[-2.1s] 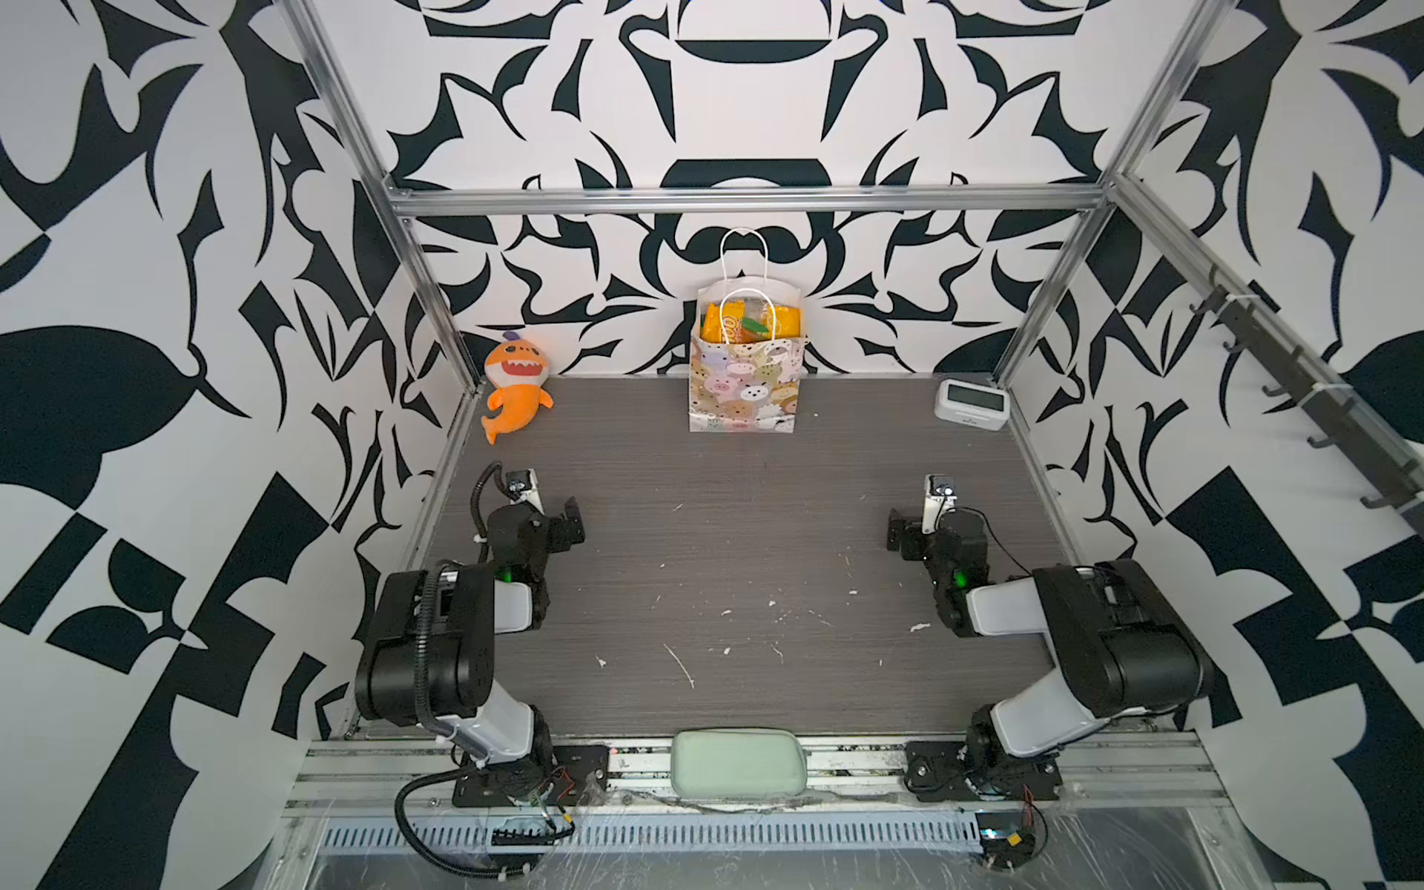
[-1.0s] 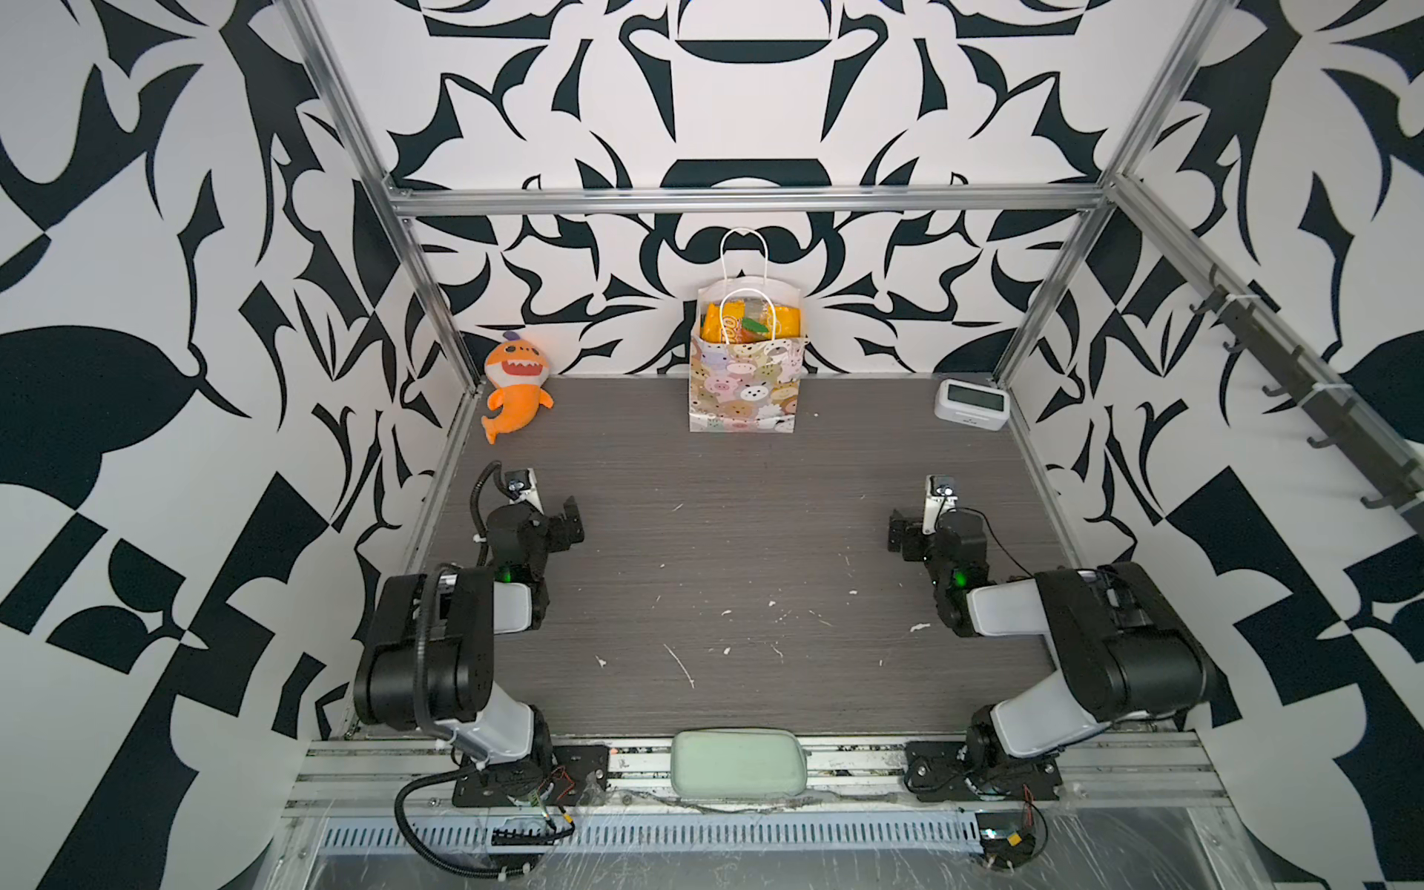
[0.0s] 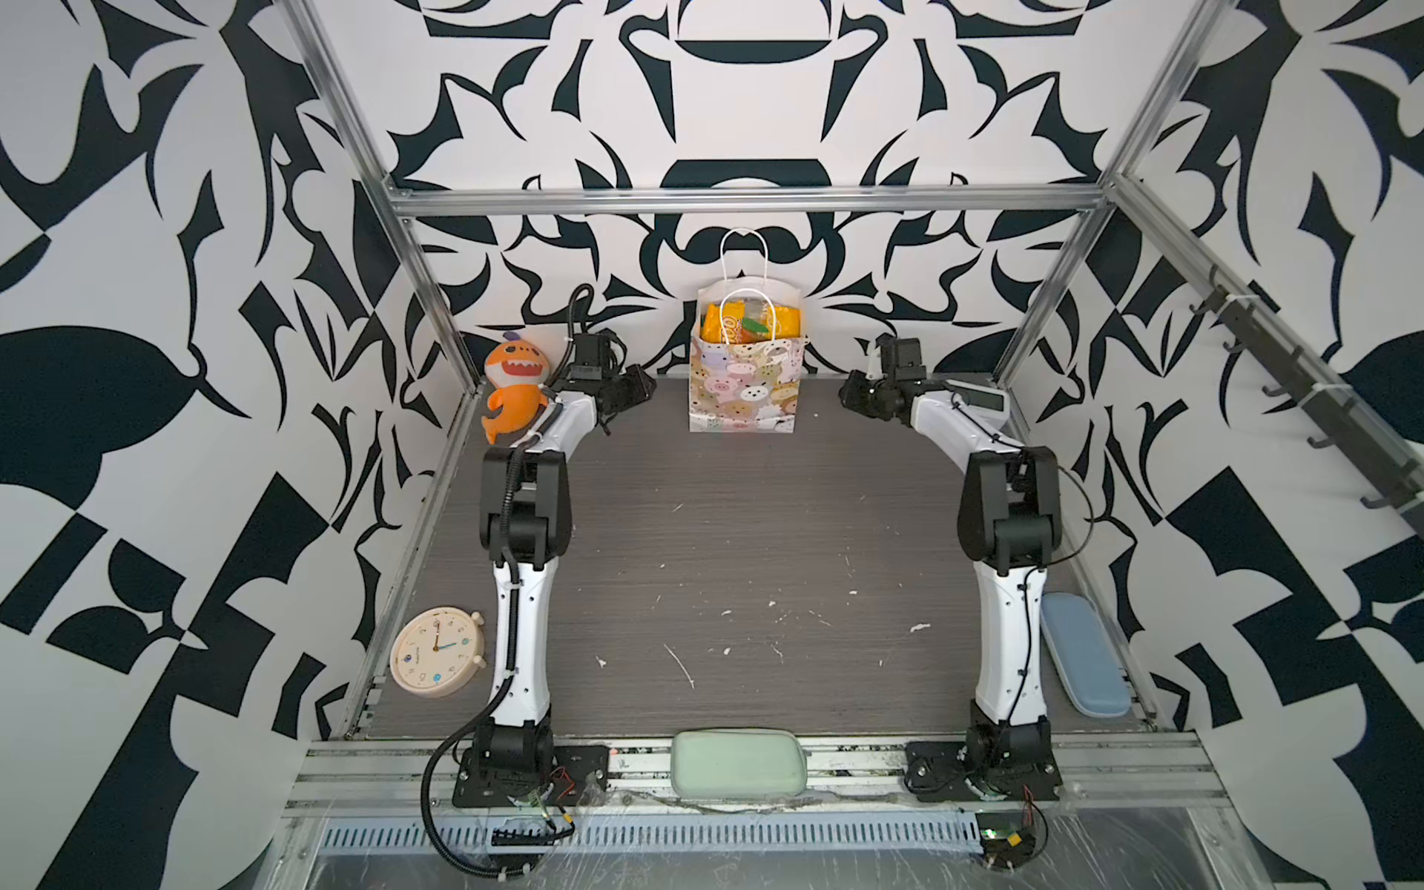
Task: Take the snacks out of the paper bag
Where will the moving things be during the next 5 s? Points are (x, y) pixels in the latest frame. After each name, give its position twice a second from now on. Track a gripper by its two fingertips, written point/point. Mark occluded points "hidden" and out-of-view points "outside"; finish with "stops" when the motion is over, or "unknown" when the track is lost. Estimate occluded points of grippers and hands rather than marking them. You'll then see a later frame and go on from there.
patterned paper bag: (745, 365) (745, 365) (744, 366) (743, 367) (716, 384) (692, 415) (730, 441) (774, 466) (777, 467) (757, 467) (738, 467)
yellow snack pouch: (750, 334) (750, 334) (749, 334) (748, 334) (718, 352) (698, 384) (738, 411) (776, 443) (779, 445) (761, 444) (741, 444)
robot's left gripper: (643, 386)/(654, 381) (668, 388)/(676, 382) (680, 387)/(686, 382) (685, 391)/(690, 386) (652, 400)/(657, 395) (649, 417)/(653, 412) (685, 451)/(690, 445) (674, 489)/(681, 483) (655, 499)/(666, 492) (654, 509)/(665, 502) (647, 508)/(658, 502)
robot's right gripper: (837, 392)/(845, 395) (796, 385)/(803, 389) (789, 378)/(794, 383) (779, 376)/(782, 381) (744, 399)/(748, 403) (765, 426)/(769, 430) (837, 434)/(842, 439) (848, 466)/(858, 472) (832, 494)/(841, 498) (802, 508)/(810, 512) (786, 503)/(792, 506)

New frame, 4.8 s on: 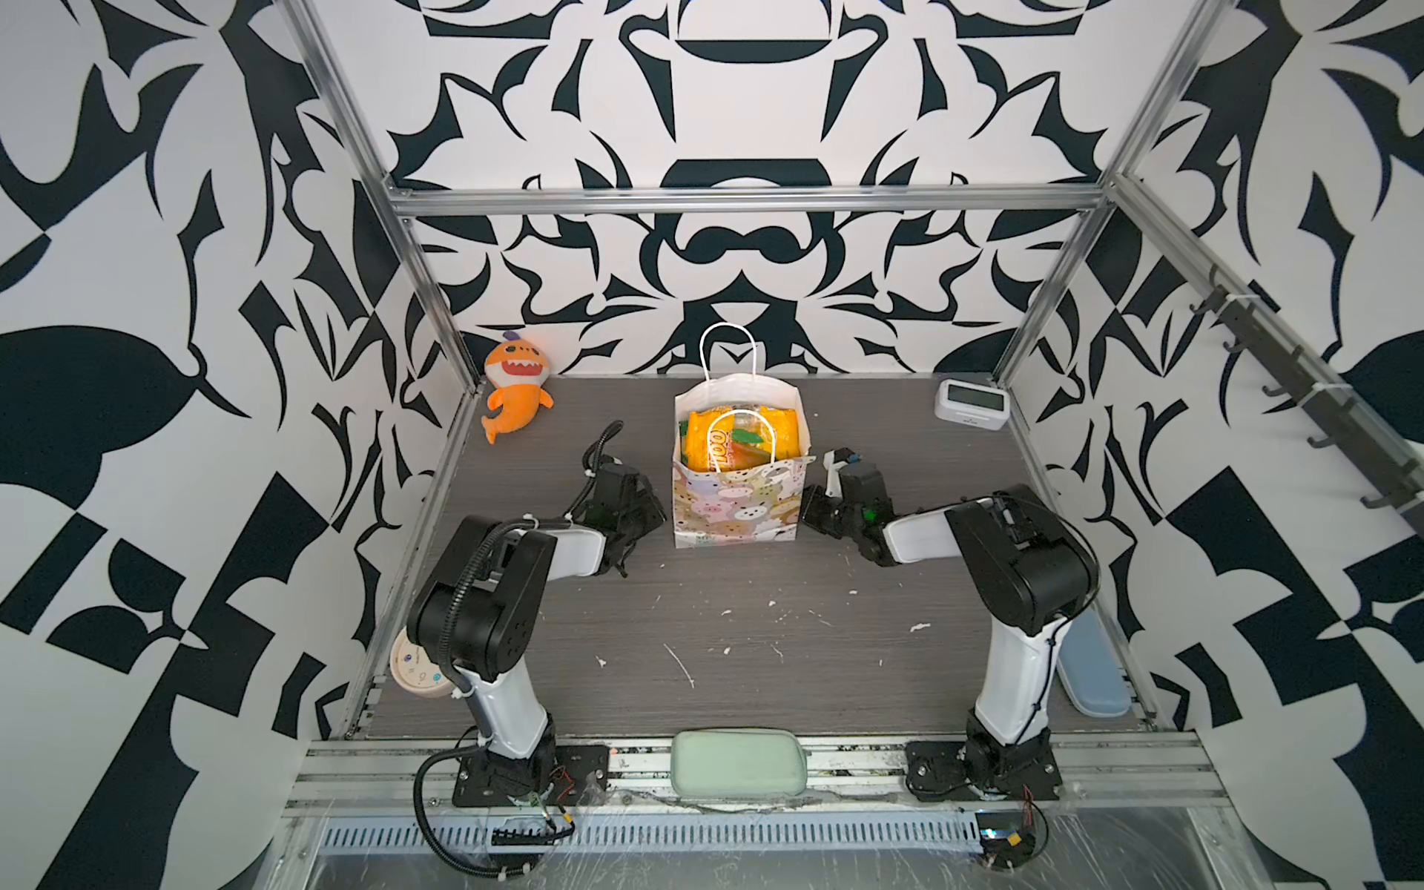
robot's left gripper: (647, 510)/(658, 503) (666, 482)/(677, 477) (668, 474)/(680, 470) (590, 390)/(633, 392) (639, 425)/(679, 444) (646, 431)/(685, 451) (649, 431)/(687, 451) (641, 433)/(680, 452) stops
robot's right gripper: (785, 502)/(792, 505) (811, 484)/(821, 486) (879, 383)/(899, 382) (764, 378)/(782, 365) (734, 407)/(755, 387) (722, 421)/(746, 399) (717, 420)/(720, 417) (720, 413)/(720, 413) (733, 367)/(733, 367) (732, 419)/(754, 400) (737, 441)/(766, 413)

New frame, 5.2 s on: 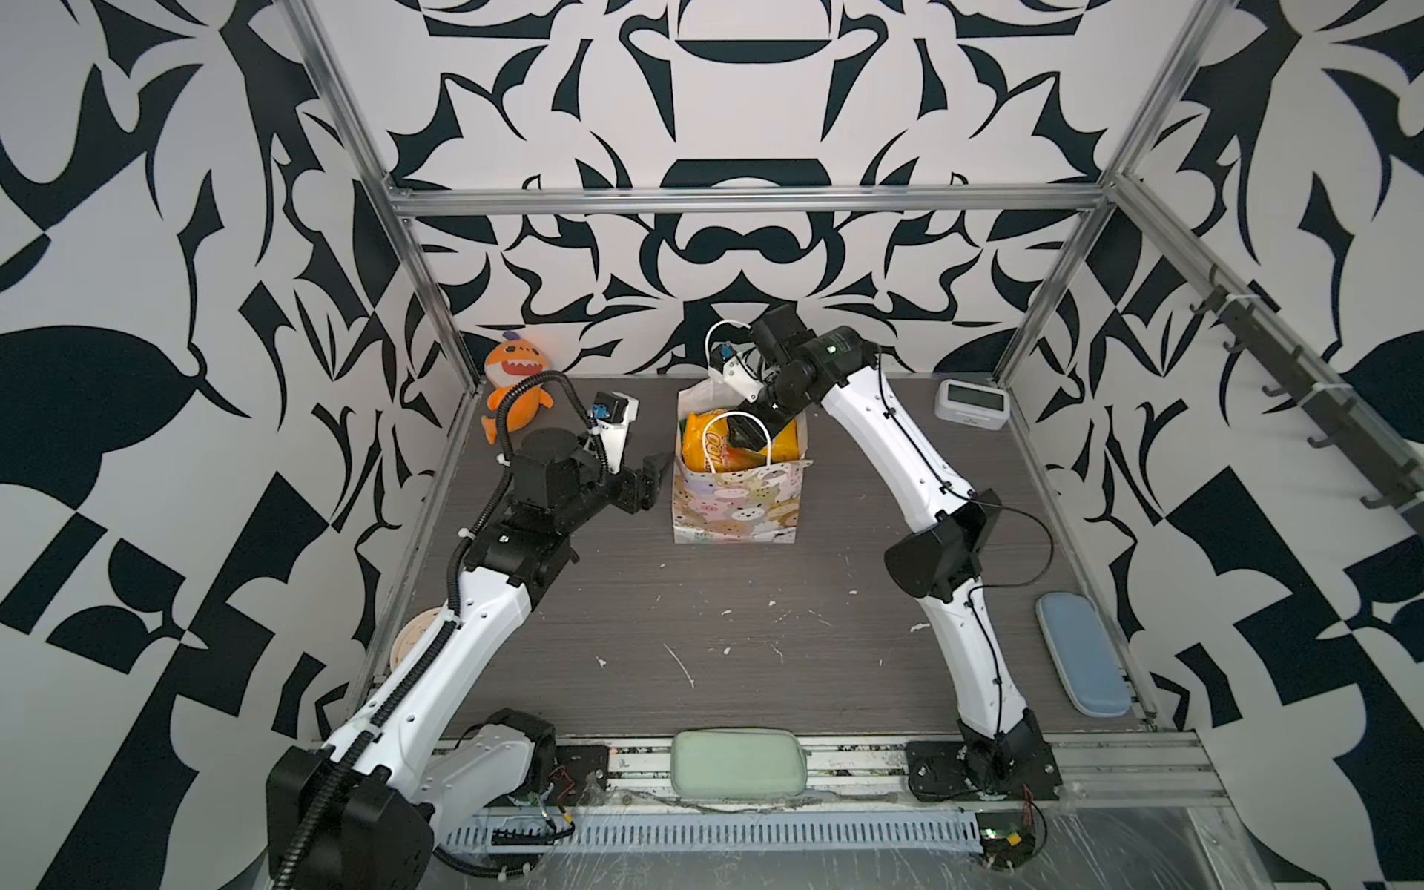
yellow snack pouch: (741, 445) (735, 446) (734, 445) (736, 445) (736, 447) (728, 449) (718, 452) stops
robot's left gripper: (632, 435)/(673, 454) (632, 435)/(672, 454) (628, 432)/(670, 450) (628, 431)/(670, 448) (628, 431)/(670, 449) (625, 429)/(667, 447) (625, 429)/(667, 447) (622, 430)/(665, 446) (607, 427)/(652, 441) stops
robot's right gripper: (728, 443)/(751, 421) (732, 433)/(732, 433) (733, 393)/(733, 393) (742, 429)/(761, 409) (747, 450)/(770, 422) (736, 458)/(763, 431) (731, 447)/(732, 446) (723, 430)/(723, 430) (728, 391)/(730, 390) (722, 447)/(745, 433) (674, 431)/(715, 400)

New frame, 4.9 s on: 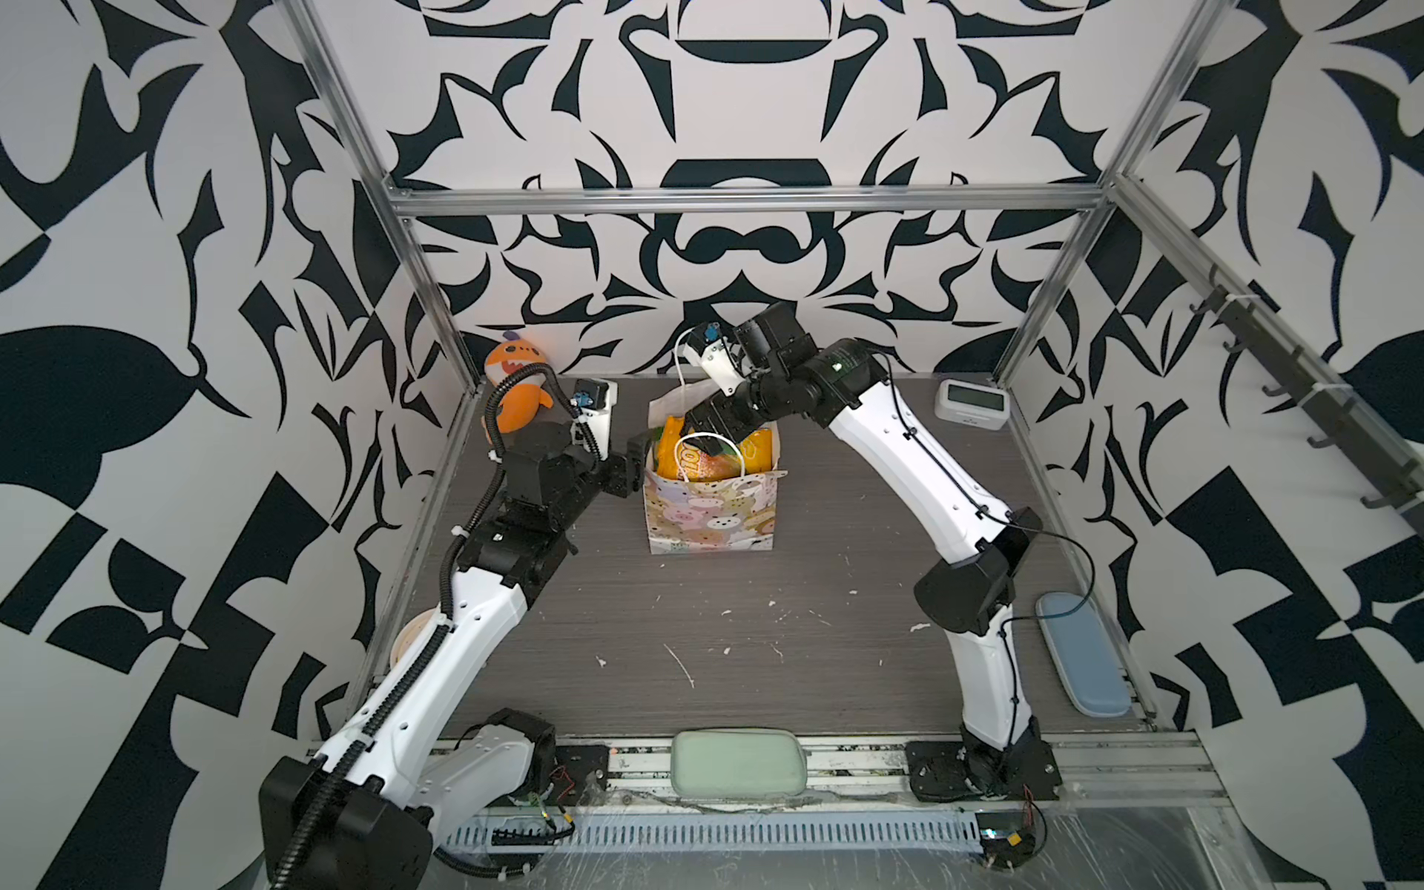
yellow snack pouch: (714, 454) (714, 454) (714, 454) (717, 449) (722, 427) (769, 400) (827, 375) (870, 432) (865, 467) (848, 454) (849, 455)
robot's right gripper: (681, 436)/(723, 405) (656, 436)/(694, 412) (667, 432)/(677, 426) (673, 424)/(674, 424) (681, 376)/(681, 376) (698, 343)/(698, 343) (797, 266)/(797, 266) (851, 398)/(851, 398) (828, 429)/(828, 429) (813, 419)/(813, 418) (810, 389)/(831, 383)

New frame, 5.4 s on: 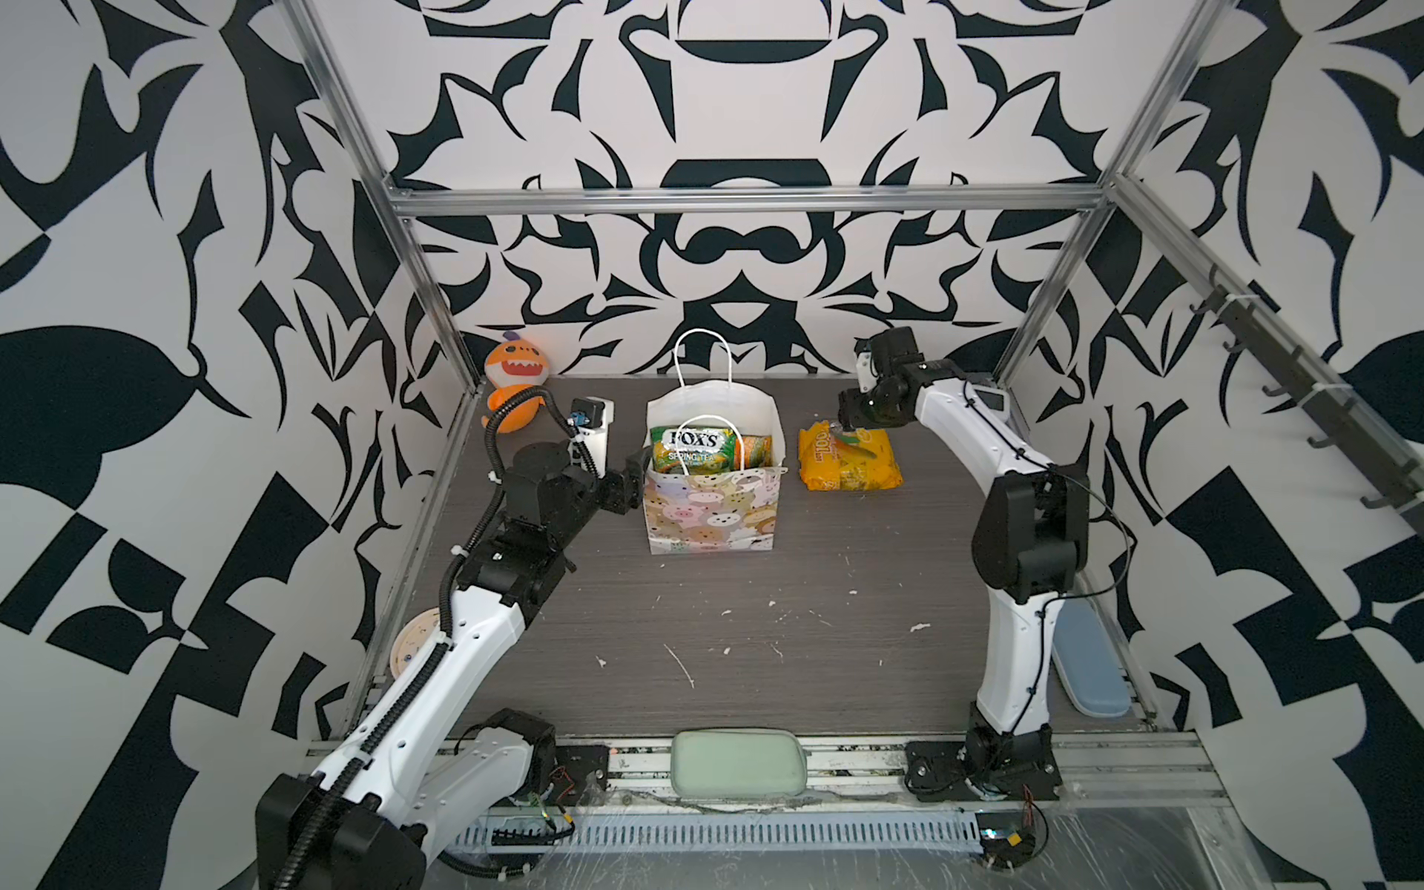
patterned paper bag: (712, 474) (712, 474) (712, 474) (712, 474) (712, 474) (712, 473) (712, 472) (701, 454) (694, 420) (706, 439) (727, 447)
green Fox's candy packet: (696, 456) (696, 456) (696, 456) (696, 456) (696, 456) (696, 456) (696, 456) (690, 444) (685, 424) (714, 478) (748, 489)
orange snack packet: (743, 456) (743, 456) (743, 456) (743, 456) (743, 456) (743, 456) (743, 456) (735, 441) (721, 418) (711, 443) (735, 445)
robot's left gripper: (606, 437)/(650, 449) (604, 432)/(650, 445) (604, 362)/(654, 381) (652, 362)/(684, 390) (667, 382)/(688, 409) (679, 395)/(690, 412) (687, 405)/(687, 406) (684, 399)/(684, 399) (678, 374)/(678, 375) (684, 418)/(685, 419) (707, 420)/(708, 421)
robot's right gripper: (839, 418)/(868, 415) (837, 448)/(866, 447) (831, 424)/(862, 424) (818, 482)/(845, 479) (806, 550)/(831, 542) (784, 562)/(809, 553) (780, 571)/(805, 566) (752, 544)/(775, 543) (712, 473)/(734, 478) (746, 467)/(767, 473) (818, 422)/(848, 430)

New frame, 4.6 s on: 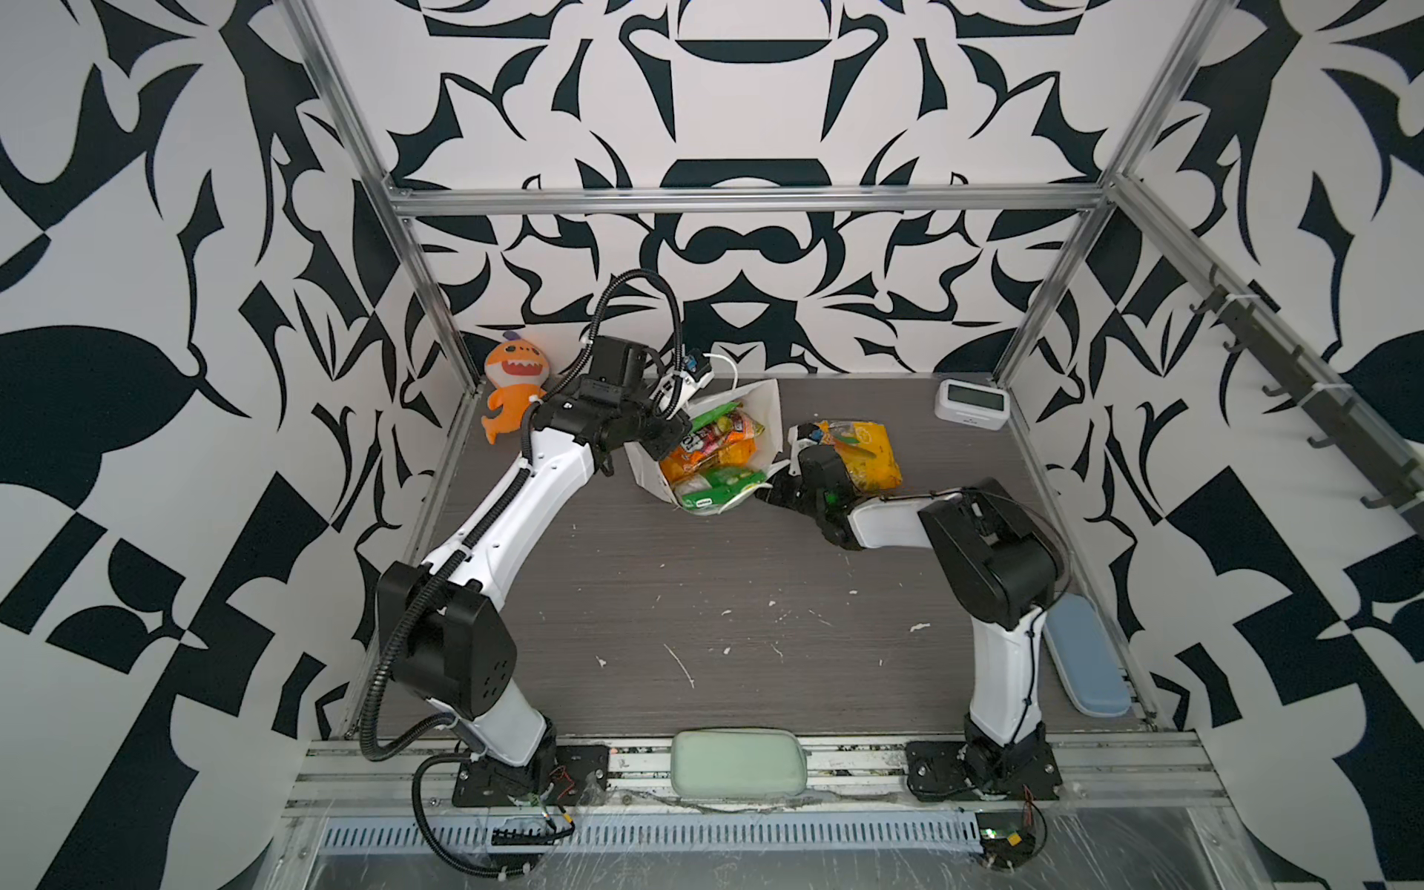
patterned paper bag: (708, 443) (730, 447) (740, 453) (749, 457) stops
green Fox's candy packet: (719, 487) (752, 489) (765, 496) stops
orange snack packet: (710, 447) (739, 445) (753, 449) (765, 450) stops
robot's left gripper: (687, 418)/(688, 418) (712, 423)/(713, 424) (730, 432)/(730, 433) (738, 435)/(738, 436) stops
robot's right gripper: (749, 473)/(770, 479) (833, 412)/(860, 419) (781, 460)/(796, 462) (775, 499)/(793, 505) (767, 507)/(789, 518) (758, 500)/(777, 516) (748, 504)/(765, 516) (786, 470)/(802, 476) (843, 516)/(852, 521) (815, 518)/(824, 524) (801, 495)/(808, 500)

